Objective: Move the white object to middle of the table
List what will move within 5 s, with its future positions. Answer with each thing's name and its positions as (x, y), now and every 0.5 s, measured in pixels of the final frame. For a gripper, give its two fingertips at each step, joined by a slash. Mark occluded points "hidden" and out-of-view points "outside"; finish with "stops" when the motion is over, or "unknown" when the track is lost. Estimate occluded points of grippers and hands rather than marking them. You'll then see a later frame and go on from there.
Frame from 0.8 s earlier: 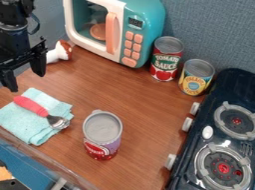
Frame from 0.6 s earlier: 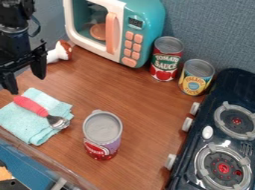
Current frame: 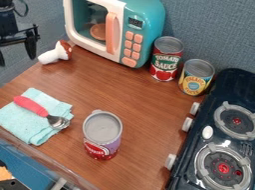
white toy mushroom with brown cap: (56, 54) (56, 54) (56, 54) (55, 54) (58, 55) (61, 56) (92, 46) (144, 79) (147, 101) (137, 106) (131, 103)
black robot gripper: (2, 66)/(33, 59) (12, 50)/(40, 51) (32, 47)/(53, 54) (45, 54)/(61, 62) (48, 57)/(63, 64) (51, 58)/(64, 65) (84, 47)/(97, 53) (137, 80)/(149, 86) (141, 102)/(153, 109) (129, 108)/(146, 116) (120, 102)/(144, 112)

